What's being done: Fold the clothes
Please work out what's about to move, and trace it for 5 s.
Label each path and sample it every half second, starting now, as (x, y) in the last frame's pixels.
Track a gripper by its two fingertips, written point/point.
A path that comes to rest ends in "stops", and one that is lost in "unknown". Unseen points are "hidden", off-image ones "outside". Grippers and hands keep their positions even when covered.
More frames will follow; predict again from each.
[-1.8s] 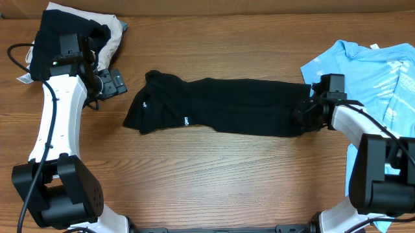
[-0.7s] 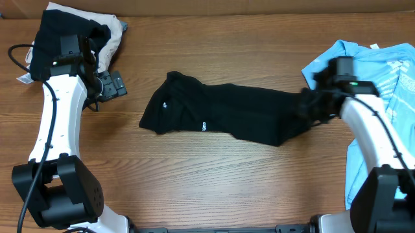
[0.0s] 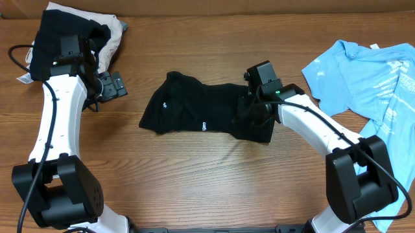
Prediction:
black shirt with white logo: (207, 108) (207, 108) (207, 108) (207, 108) (210, 108) (215, 109) (210, 107) (192, 104) (204, 106) (217, 108) (218, 107)
robot's left gripper: (90, 104)/(121, 92) (90, 105)/(121, 93) (110, 101)/(139, 94) (143, 99)/(166, 99) (162, 100)/(180, 102) (183, 102)/(184, 102) (168, 92)/(168, 92) (161, 89)/(161, 89) (184, 82)/(184, 82) (226, 98)/(226, 98) (218, 101)/(244, 106)
robot's right gripper: (237, 107)/(240, 108) (218, 102)/(238, 104) (236, 105)/(261, 109) (240, 105)/(266, 110) (250, 102)/(276, 109) (257, 103)/(267, 105) (250, 102)/(254, 103) (238, 106)/(238, 106) (233, 117)/(233, 117) (233, 111)/(233, 111) (290, 75)/(291, 77)

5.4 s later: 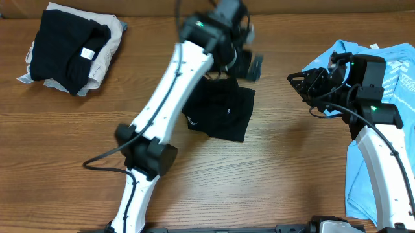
black shirt with white logo: (218, 107) (218, 107) (224, 110) (229, 112) (231, 112) (232, 112) (235, 111) (237, 110) (237, 110) (239, 111) (243, 114)
robot's left gripper: (227, 61)/(259, 67) (155, 27)/(190, 23) (149, 39)/(183, 35) (143, 46)/(177, 44) (142, 46)/(176, 44) stops
robot's right gripper: (289, 78)/(293, 83) (233, 89)/(248, 94) (234, 110)/(234, 110) (258, 117)/(265, 120) (240, 90)/(260, 92) (247, 101)/(259, 101) (270, 77)/(282, 79) (262, 100)/(283, 107) (257, 126)/(276, 130) (284, 134)/(284, 134) (287, 143)/(292, 145)

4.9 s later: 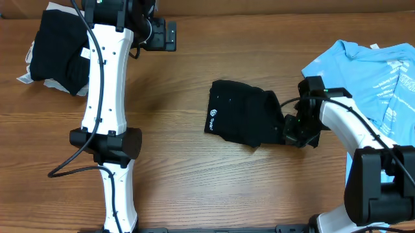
black shirt with white logo: (243, 114) (243, 114) (243, 114) (239, 113) (221, 106) (205, 100) (201, 97) (197, 94) (195, 91) (185, 79) (124, 59)
robot's left gripper: (139, 45)/(174, 44) (155, 49)/(189, 49) (216, 104)/(243, 115) (220, 116)/(245, 129) (186, 103)/(210, 119) (197, 77)/(224, 93) (209, 93)/(233, 110) (205, 98)/(224, 114) (210, 103)/(210, 104) (189, 89)/(190, 89) (163, 41)/(164, 41)
robot's right gripper: (287, 143)/(288, 144) (279, 122)/(304, 134) (287, 103)/(315, 117) (289, 103)/(317, 116) (289, 102)/(318, 116) (289, 102)/(318, 116) (289, 102)/(318, 115) (289, 101)/(318, 114) stops

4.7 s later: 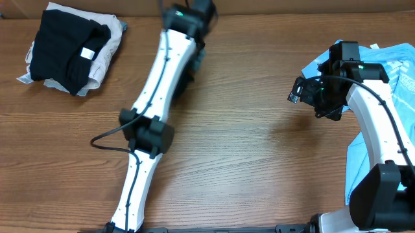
black shirt with white logo: (178, 71) (88, 51) (15, 35) (12, 32) (21, 29) (36, 29) (62, 38) (66, 42) (68, 38) (72, 44) (73, 45)
robot's left gripper: (179, 61)/(180, 62) (131, 30)/(132, 30) outside (8, 18)/(10, 18) (10, 19)/(11, 19) (28, 20)/(29, 20) (67, 28)/(99, 33) (79, 3)/(112, 8) outside (57, 48)/(87, 42) (64, 60)/(93, 54)
robot's right gripper: (290, 99)/(318, 112) (290, 99)/(318, 112) (290, 100)/(318, 113) (290, 102)/(318, 115) (290, 104)/(319, 117) stops

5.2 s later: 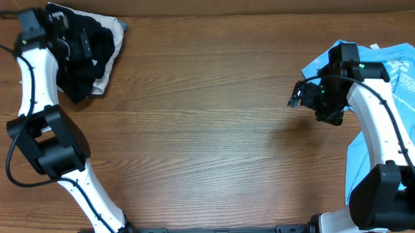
robot's left gripper: (62, 52)/(91, 45) outside outside (32, 20)/(77, 14) (39, 34)/(82, 27) (39, 34)/(82, 27) (39, 34)/(82, 28) (39, 34)/(82, 28) (39, 34)/(82, 28) (39, 34)/(82, 28) (42, 39)/(85, 33)
robot's right gripper: (290, 105)/(319, 118) (329, 46)/(369, 60) (394, 108)/outside (402, 155)/outside (352, 44)/(396, 50) (295, 96)/(327, 92) (287, 127)/(316, 124) (288, 134)/(317, 133) (292, 133)/(322, 130) stops

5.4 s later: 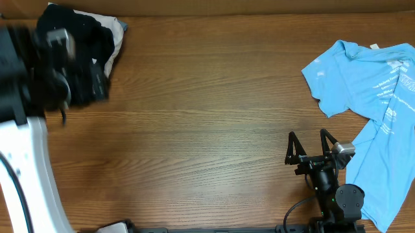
robot's left gripper: (74, 98)/(112, 91) (101, 163)/(135, 156) (111, 135)/(142, 134) (130, 145)/(158, 150) (129, 144)/(158, 150) (129, 138)/(160, 148) (123, 134)/(157, 143) (116, 134)/(151, 140) stops

